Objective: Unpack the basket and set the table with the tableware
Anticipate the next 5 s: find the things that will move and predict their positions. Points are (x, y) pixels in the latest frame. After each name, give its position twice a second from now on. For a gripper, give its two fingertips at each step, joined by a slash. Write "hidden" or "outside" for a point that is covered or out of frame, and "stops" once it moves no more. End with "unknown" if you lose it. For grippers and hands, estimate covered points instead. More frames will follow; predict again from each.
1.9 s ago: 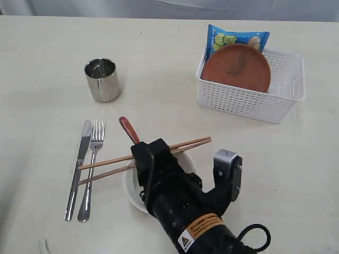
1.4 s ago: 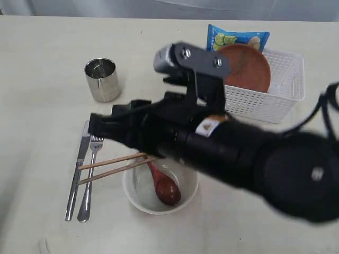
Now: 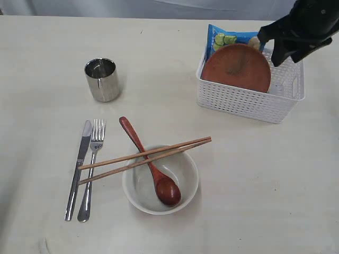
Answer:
brown round plate: (236, 74) (236, 74) (236, 74) (240, 70) (248, 38) (184, 23) (177, 45) (202, 52) (181, 64) (173, 78) (178, 87)
blue chip bag: (234, 56) (234, 56) (234, 56) (234, 56) (234, 56) (234, 56) (239, 57) (268, 57) (277, 57) stops
white plastic basket: (250, 83) (250, 83) (250, 83) (250, 83) (250, 83) (250, 83) (258, 82) (286, 79) (294, 78) stops
robot's right gripper: (271, 64)/(291, 61) (260, 68)/(276, 63) (257, 76)/(268, 71) (263, 68)/(267, 67) (279, 28)/(283, 27) outside (183, 49)/(187, 49) (252, 49)/(256, 48) (191, 74)/(195, 75) (205, 78)/(209, 78) (206, 88)/(209, 89)

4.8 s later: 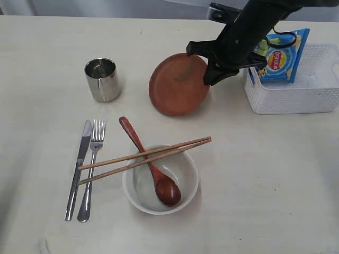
brown round plate: (179, 85) (177, 91) (175, 98) (167, 103) (156, 106) (160, 99) stops
blue chip bag: (277, 57) (277, 57) (277, 57) (277, 57) (277, 57) (277, 57) (277, 57) (277, 57) (277, 57) (279, 60) (283, 65)
robot's right gripper: (205, 83)/(209, 83) (204, 87)/(207, 88) (194, 82)/(209, 85) (250, 42)/(280, 36) (179, 78)/(179, 78) (181, 107)/(181, 107) (180, 88)/(180, 88) (244, 27)/(275, 27) (248, 42)/(275, 27) (250, 53)/(277, 37) (264, 46)/(264, 45)

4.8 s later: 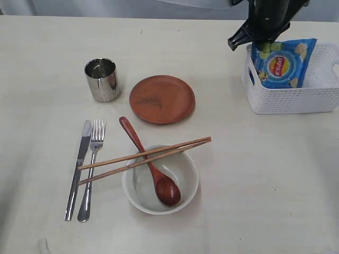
blue chip bag: (281, 65) (287, 60) (277, 37) (211, 49) (177, 77) (165, 95) (165, 100) stops
robot's right gripper: (257, 48)/(269, 41) (269, 42)/(269, 41) (265, 4)/(266, 3) (187, 20)/(187, 19) (150, 63)/(150, 63) (139, 71)/(147, 68) (150, 54)/(150, 54) outside outside stops

